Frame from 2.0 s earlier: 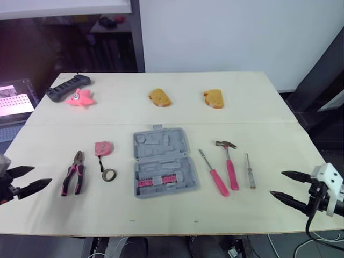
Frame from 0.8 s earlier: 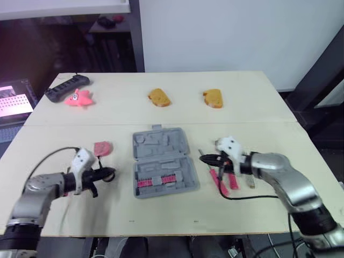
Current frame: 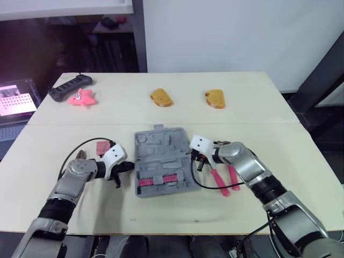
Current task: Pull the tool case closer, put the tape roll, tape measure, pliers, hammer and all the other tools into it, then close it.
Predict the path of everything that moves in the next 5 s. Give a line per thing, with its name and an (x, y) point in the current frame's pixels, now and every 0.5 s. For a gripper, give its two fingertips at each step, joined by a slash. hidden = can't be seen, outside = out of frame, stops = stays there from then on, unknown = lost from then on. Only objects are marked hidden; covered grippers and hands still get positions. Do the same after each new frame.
grey tool case: (164, 162) (162, 173) (158, 190) (158, 192) (159, 197) (159, 202) stops
left gripper: (134, 164)/(134, 166) (136, 168)/(136, 170) (131, 183)/(131, 185) (131, 185)/(131, 187) (132, 190)/(132, 191) (131, 196)/(131, 197) (131, 197)/(131, 199) (120, 201)/(120, 202) (72, 204)/(76, 208) (10, 194)/(27, 206) (12, 186)/(30, 197)
right gripper: (189, 153)/(189, 155) (185, 166)/(185, 168) (183, 183)/(183, 185) (184, 185)/(184, 187) (185, 188)/(185, 190) (186, 193)/(186, 195) (186, 195)/(186, 197) (197, 195)/(197, 197) (244, 188)/(241, 194) (304, 188)/(290, 206) (297, 181)/(281, 197)

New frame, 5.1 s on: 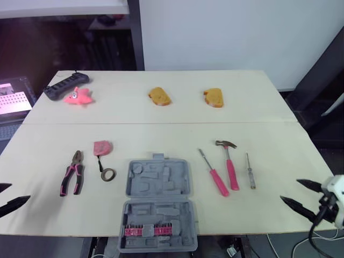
black tape roll: (109, 175) (109, 175) (109, 175) (108, 172) (110, 176) (122, 170) (134, 164) (136, 165) (138, 166) stops
left gripper: (12, 184)/(31, 196) (89, 165)/(94, 188) (104, 170)/(99, 193) (110, 171)/(105, 193) (111, 175)/(110, 183) (123, 170)/(123, 175) (135, 165)/(135, 170) (138, 165)/(136, 173) (142, 164)/(137, 176) (143, 161)/(138, 175) (141, 157)/(139, 170)
right gripper: (296, 180)/(279, 196) (206, 154)/(201, 183) (184, 151)/(180, 180) (181, 148)/(177, 176) (181, 148)/(175, 175) (181, 148)/(175, 175) stops

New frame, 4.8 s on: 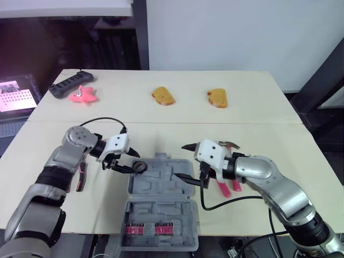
left gripper: (140, 157)/(138, 172) (141, 158)/(140, 168) (144, 163)/(142, 171) (143, 161)/(141, 170) (110, 157)/(113, 167) (5, 184)/(25, 195) (8, 180)/(27, 191) (63, 164)/(85, 170) (76, 161)/(92, 165) (89, 158)/(99, 159) (102, 155)/(106, 154)
right gripper: (181, 148)/(173, 174) (181, 147)/(173, 173) (181, 148)/(173, 173) (183, 146)/(175, 172) (208, 149)/(197, 173) (284, 174)/(268, 191) (289, 177)/(273, 194) (211, 141)/(202, 166) (201, 140)/(193, 167) (190, 140)/(184, 168) (180, 139)/(175, 169)

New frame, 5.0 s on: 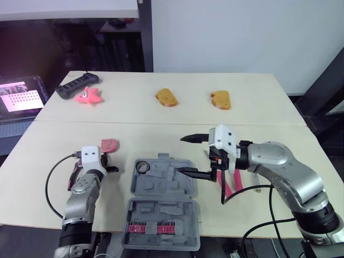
pink tape measure: (109, 146) (102, 177) (95, 203) (94, 208) (93, 207) (92, 209) (91, 209) (92, 206) (97, 199) (125, 175) (155, 169)
left gripper: (102, 155)/(106, 154) (94, 188)/(98, 188) (85, 216)/(89, 216) (78, 218)/(85, 220) (71, 212)/(87, 228) (82, 197)/(77, 223) (96, 195)/(82, 223) (103, 197)/(89, 221) (106, 189)/(94, 211) (131, 163)/(124, 188) (160, 158)/(157, 182)
right gripper: (180, 139)/(175, 169) (183, 142)/(178, 171) (186, 146)/(181, 174) (185, 147)/(181, 176) (186, 147)/(181, 175) (184, 144)/(181, 174) (181, 146)/(178, 178) (184, 146)/(179, 177) (184, 149)/(178, 179) (176, 168)/(171, 190) (162, 174)/(165, 177)

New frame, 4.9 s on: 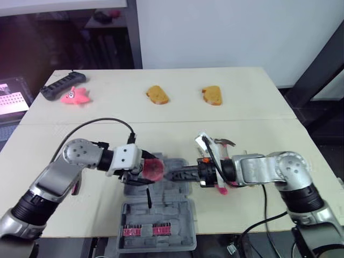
pink tape measure: (153, 170) (162, 168) (167, 165) (186, 175) (212, 197) (215, 203) (216, 203) (216, 203) (216, 203) (217, 204) (211, 200)
left gripper: (159, 159)/(155, 182) (166, 156)/(164, 180) (164, 150)/(164, 177) (156, 162)/(155, 193) (146, 186)/(143, 223) (146, 186)/(142, 224) (144, 185)/(140, 223) (143, 186)/(139, 222) (143, 187)/(140, 224) (143, 187)/(141, 223) (142, 183)/(141, 218)
right gripper: (164, 175)/(167, 178) (155, 169)/(159, 172) (163, 165)/(167, 168) (184, 174)/(187, 177) (209, 196)/(212, 198) (210, 201)/(213, 204) (211, 198)/(216, 200) (214, 191)/(220, 204) (212, 189)/(218, 219) (212, 193)/(216, 219) (206, 189)/(208, 211)

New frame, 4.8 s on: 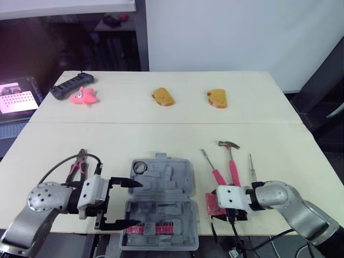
pink tape measure: (217, 204) (203, 193) (190, 181) (179, 171) stops
left gripper: (143, 185)/(141, 221) (139, 179)/(140, 213) (136, 173)/(138, 205) (133, 168)/(137, 198) (133, 168)/(138, 198) (134, 168)/(138, 197) (134, 168)/(139, 197) (135, 169)/(139, 198) (135, 169)/(139, 198) (124, 163)/(129, 189) (37, 168)/(55, 181)
right gripper: (211, 193)/(213, 216) (199, 182)/(201, 203) (186, 171)/(188, 190) (176, 162)/(177, 179) (177, 160)/(177, 175) (177, 158)/(176, 170) (177, 158)/(176, 168) (178, 161)/(177, 170) (180, 163)/(177, 173) (181, 147)/(178, 157) (249, 161)/(236, 176)

